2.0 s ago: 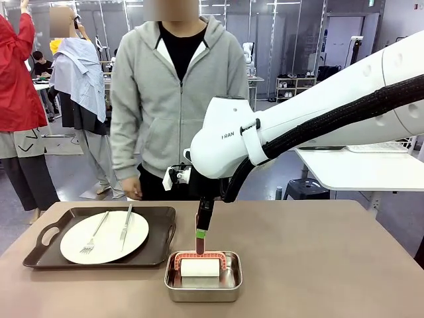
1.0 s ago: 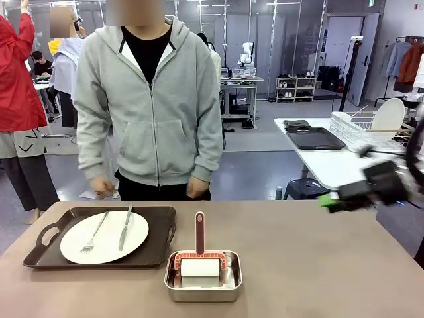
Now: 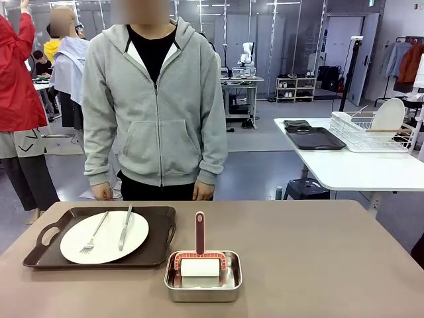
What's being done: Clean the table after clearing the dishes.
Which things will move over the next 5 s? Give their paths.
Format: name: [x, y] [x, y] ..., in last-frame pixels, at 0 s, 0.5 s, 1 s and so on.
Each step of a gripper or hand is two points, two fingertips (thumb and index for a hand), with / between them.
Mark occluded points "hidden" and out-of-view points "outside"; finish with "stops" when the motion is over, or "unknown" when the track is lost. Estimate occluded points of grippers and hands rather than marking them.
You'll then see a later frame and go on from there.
brown serving tray: [103, 237] [103, 237] [106, 234] [192, 193] [269, 154] [295, 134] [313, 135] [315, 137] stops
white plate: [105, 237] [105, 237] [107, 235] [193, 191] [269, 153] [296, 133] [311, 133] [314, 136] stops
metal fork: [95, 234] [95, 234] [97, 231] [184, 193] [265, 157] [293, 136] [307, 135] [311, 137] [314, 138] stops
metal table knife: [125, 228] [125, 228] [127, 225] [200, 184] [267, 148] [291, 130] [305, 131] [307, 133] stops
hand on the left: [109, 198]/[104, 202] [56, 203]/[55, 209] [69, 215]/[60, 218] [146, 188]/[139, 194] [234, 164]/[227, 170] [295, 143]/[290, 151] [315, 142]/[311, 149] [315, 143]/[311, 150] [317, 142]/[313, 148] [318, 138]/[317, 141] [316, 137]/[320, 137]
hand on the right: [194, 198]/[198, 202] [179, 202]/[185, 211] [172, 209]/[179, 214] [220, 171]/[227, 174] [259, 139]/[266, 140] [268, 121]/[273, 122] outside outside outside outside outside
robot's left gripper: outside outside outside outside outside outside [67, 157]/[61, 159] [151, 186]/[145, 172] [148, 182]/[143, 170] [168, 178]/[167, 159] [204, 186]/[204, 169]

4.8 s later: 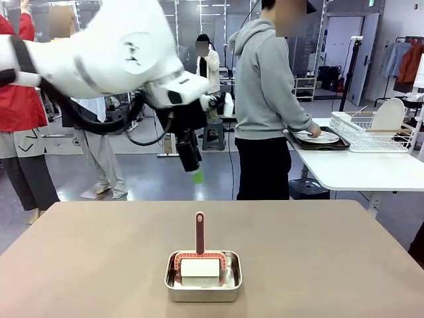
metal fork: [316, 138] [318, 138] [327, 101] [323, 97] [318, 94] [317, 94] [320, 95] [335, 100] [343, 111] [343, 120] [343, 120]
metal table knife: [308, 134] [308, 134] [308, 134] [308, 134] [308, 134] [308, 134] [308, 134] [308, 134] [308, 134] [309, 134] [316, 120]
pink lint roller: [200, 254] [200, 254] [200, 254] [200, 254] [200, 254] [200, 254] [200, 253] [190, 242] [168, 234] [147, 234] [151, 234]
dark grey cloth: hidden hidden [315, 93] [315, 93] [314, 92] [316, 94] [317, 93] [306, 100] hidden hidden hidden
hand on the left: [317, 136]/[319, 136] [316, 138]/[320, 138] [327, 103]/[325, 108] [322, 100]/[322, 104] [318, 97]/[319, 100] [314, 97]/[315, 101] [318, 98]/[320, 101] [335, 100]/[336, 105] [333, 115]/[332, 119] [316, 133]/[314, 135] [318, 121]/[316, 124]
robot's left gripper: [199, 179]/[199, 160] [203, 196]/[203, 180] [202, 218]/[203, 202] [199, 230]/[201, 214] [200, 239]/[202, 224] [201, 241]/[202, 236] [201, 241]/[201, 237] [194, 227]/[193, 224] [153, 208]/[149, 209] [139, 219]/[135, 221] [138, 220]/[134, 223]

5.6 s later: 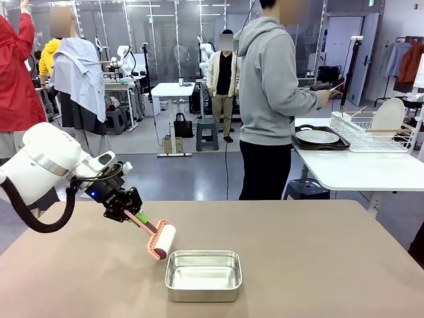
white plate: [317, 136] [317, 136] [317, 136] [317, 136] [317, 136] [317, 136] [317, 136] [313, 128] [308, 116] [313, 117] [318, 122]
metal table knife: [331, 90] [324, 92] [320, 98] [328, 99] [340, 104] [345, 114] [345, 118] stops
pink lint roller: [154, 235] [152, 236] [135, 236] [104, 235] [70, 233] [42, 233] [27, 225] [24, 223] [26, 228] [29, 221] [52, 190]
dark grey cloth: [319, 89] [319, 90] [319, 98] hidden hidden hidden hidden hidden [319, 108] [318, 108] [316, 111]
hand on the left: [328, 92]/[329, 97] [322, 94]/[322, 99] [316, 99]/[316, 103] [329, 94]/[332, 97] [344, 97]/[346, 102] [349, 105]/[351, 111] [336, 126]/[335, 131] [320, 129]/[318, 134] [311, 115]/[311, 120] [313, 116]/[311, 121] [320, 117]/[319, 124]
hand on the right: [311, 87]/[318, 87] [309, 88]/[315, 87] [311, 93]/[317, 93] outside outside outside outside outside [310, 108]/[316, 109] [307, 104]/[315, 105] outside
robot's left gripper: [146, 222]/[142, 224] [145, 225]/[141, 228] [126, 226]/[123, 229] [93, 225]/[91, 229] [58, 224]/[55, 227] [28, 222]/[25, 226] [11, 217]/[7, 220] [10, 217]/[7, 220] [11, 217]/[7, 219] [11, 216]/[7, 219] [38, 178]/[36, 179]

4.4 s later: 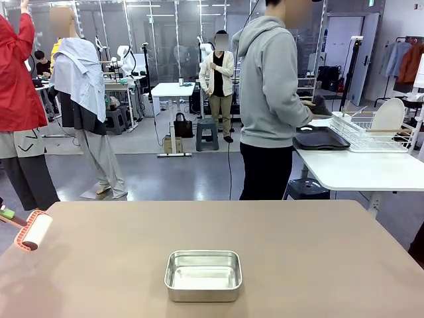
white plate: [311, 116] [317, 123] [321, 118] [354, 117] [379, 117] stops
pink lint roller: [26, 227] [43, 197] [89, 163] [133, 192] [168, 215] [172, 216] [189, 224] [206, 240] [207, 249] [205, 252] [204, 254]
dark grey cloth: [319, 107] [314, 111] [322, 111] [310, 111] [299, 112] [295, 113] hidden [297, 123] stops
hand on the left: [311, 115]/[310, 121] [319, 118]/[317, 125] [325, 115]/[325, 121] [358, 107]/[356, 115] [385, 102]/[382, 110] [371, 115]/[369, 122] [316, 144]/[312, 150] [277, 163]/[270, 167] [289, 158]/[283, 163] [285, 157]/[280, 162] outside
hand on the right: [307, 104]/[315, 105] outside [313, 107]/[319, 109] outside outside outside outside [295, 121]/[302, 118] [295, 123]/[301, 123] outside [259, 150]/[262, 154]
robot's left gripper: [11, 216]/[7, 219] [27, 192]/[24, 193] [82, 150]/[81, 148] [141, 168]/[143, 163] [162, 201]/[165, 196] [163, 200]/[166, 194] [198, 208]/[200, 203] [209, 223]/[209, 219] [208, 236]/[209, 232] [208, 240]/[208, 237] [208, 241]/[209, 228]

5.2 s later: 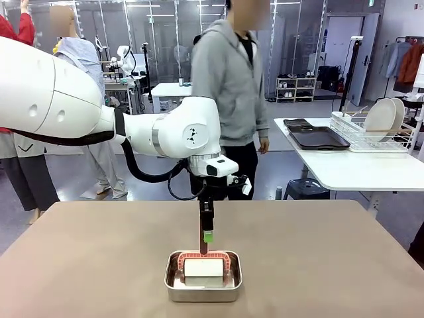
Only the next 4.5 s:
hand on the left: outside [158, 167]/[156, 172] [166, 174]/[164, 179] [174, 182]/[172, 186] [179, 188]/[177, 193] [172, 190]/[170, 195] [165, 192]/[163, 197] [163, 194]/[161, 199] stops
hand on the right: [259, 150]/[262, 154] [233, 158]/[237, 164] [239, 169]/[242, 175] [246, 180]/[248, 186] [250, 190]/[251, 195] [244, 191]/[246, 196] [239, 192]/[241, 198] [235, 193]/[237, 199] stops
robot's left gripper: [209, 241]/[210, 227] [209, 238]/[210, 223] [208, 238]/[209, 223] [209, 238]/[209, 223] [207, 229]/[207, 219] [152, 174]/[157, 183] [58, 179]/[70, 193] outside outside outside

